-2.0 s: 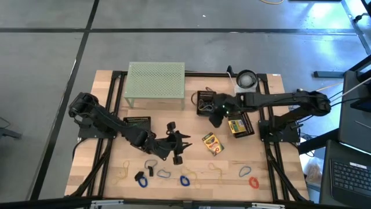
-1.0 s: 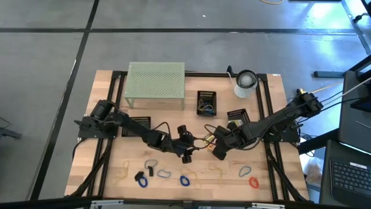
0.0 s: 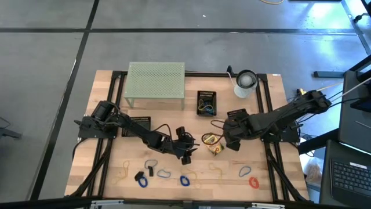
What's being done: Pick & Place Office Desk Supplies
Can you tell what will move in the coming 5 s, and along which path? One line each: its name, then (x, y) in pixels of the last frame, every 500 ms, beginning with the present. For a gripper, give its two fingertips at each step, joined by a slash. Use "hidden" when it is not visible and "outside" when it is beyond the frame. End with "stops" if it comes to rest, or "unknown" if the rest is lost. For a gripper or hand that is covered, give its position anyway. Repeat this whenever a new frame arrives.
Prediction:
robot's left gripper: (195, 140)/(197, 148) (195, 140)/(197, 148) (196, 142)/(198, 150) (198, 143)/(199, 151) (198, 142)/(199, 150) (198, 145)/(198, 152) (200, 145)/(201, 152) (204, 145)/(204, 152) (207, 145)/(207, 152) stops
robot's right gripper: (230, 135)/(232, 128) (217, 146)/(219, 141) (216, 145)/(221, 140) (215, 142)/(221, 137) (214, 143)/(218, 138) (212, 142)/(216, 135) (214, 144)/(217, 137) (214, 145)/(217, 139) (214, 145)/(218, 139) (214, 146)/(218, 140) (215, 148)/(219, 142)

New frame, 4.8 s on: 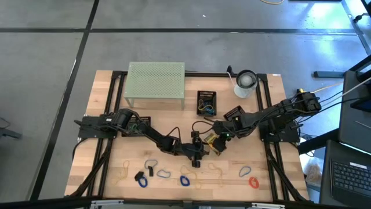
robot's right gripper: (215, 147)/(218, 141) (215, 148)/(218, 143) (215, 145)/(219, 139) (216, 148)/(221, 143) (220, 157)/(226, 153) (225, 158)/(232, 158) (226, 151)/(232, 152) (223, 148)/(229, 148) (220, 148)/(226, 147) stops

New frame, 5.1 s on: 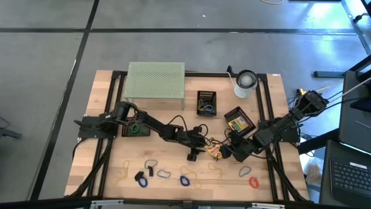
robot's left gripper: (206, 144)/(205, 151) (207, 144)/(206, 150) (208, 141)/(207, 148) (209, 140)/(208, 147) (211, 140)/(210, 147) (211, 140)/(210, 147) (213, 140)/(212, 147) (206, 141)/(205, 148) (203, 144)/(203, 152) (207, 143)/(206, 152) (210, 141)/(210, 151)

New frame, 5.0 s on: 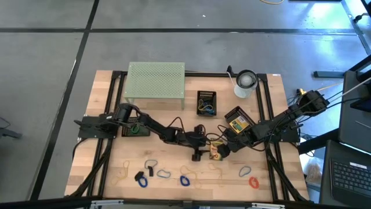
yellow crayon box: (217, 150) (218, 149) (190, 150) (175, 150) (170, 149) (171, 149) (170, 149) (170, 148) (180, 140) (192, 142) (198, 145)
robot's left gripper: (210, 141)/(210, 151) (213, 141)/(212, 150) (215, 140)/(214, 150) (201, 136)/(200, 146) (167, 137)/(166, 147) (167, 136)/(166, 143) (165, 139)/(165, 145) (166, 141)/(166, 142) (175, 138)/(175, 138) (187, 140)/(187, 140) (193, 142)/(193, 142)
robot's right gripper: (218, 152)/(223, 148) (217, 151)/(222, 147) (212, 150)/(215, 146) (211, 149)/(215, 145) (211, 149)/(215, 145) (211, 149)/(215, 144) (211, 149)/(215, 145) (211, 149)/(215, 145) (209, 149)/(211, 144) (202, 150)/(202, 142) (199, 149)/(199, 138)

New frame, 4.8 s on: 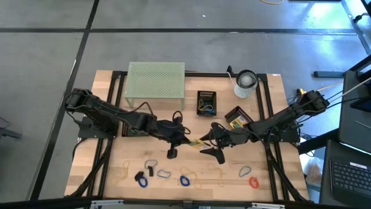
yellow crayon box: (198, 145) (197, 145) (195, 146) (199, 135) (233, 113) (234, 115) (235, 118) (237, 120) (238, 121) stops
robot's left gripper: (191, 142)/(191, 142) (193, 142)/(193, 142) (195, 138)/(195, 140) (192, 130)/(191, 136) (186, 135)/(185, 142) (185, 135)/(184, 142) (184, 135)/(184, 142) (183, 135)/(182, 142) (182, 136)/(182, 143) (179, 145)/(178, 152) (179, 146)/(177, 153)
robot's right gripper: (200, 151)/(199, 140) (200, 147)/(200, 140) (200, 145)/(200, 144) (203, 135)/(203, 134) (235, 114)/(236, 113) (243, 119)/(244, 118) (244, 121)/(246, 118) (243, 132)/(247, 127) (244, 161)/(247, 155) (246, 173)/(245, 167) (245, 171)/(245, 167)

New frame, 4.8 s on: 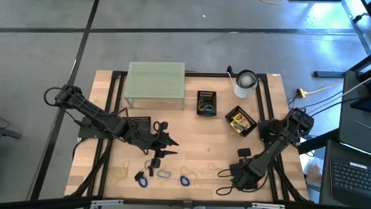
light blue rubber band: hidden hidden hidden (202, 147) (199, 119) (202, 105) (205, 102) stops
robot's left gripper: (179, 146)/(177, 153) (179, 146)/(177, 153) (179, 146)/(177, 153) (178, 146)/(177, 153) (177, 143)/(177, 150) (178, 133)/(179, 139) (180, 125)/(181, 131) (180, 121)/(182, 127) (180, 121)/(182, 127) (182, 124)/(183, 130) (182, 131)/(183, 137)
robot's right gripper: (245, 171)/(244, 166) (244, 170)/(244, 170) (225, 168)/(225, 168) (201, 143)/(201, 143) (203, 115)/(203, 115) (204, 103)/(204, 103) (207, 96)/(208, 95) (205, 97)/(209, 94) (206, 107)/(210, 102) (212, 150)/(212, 144) (219, 167)/(220, 162)

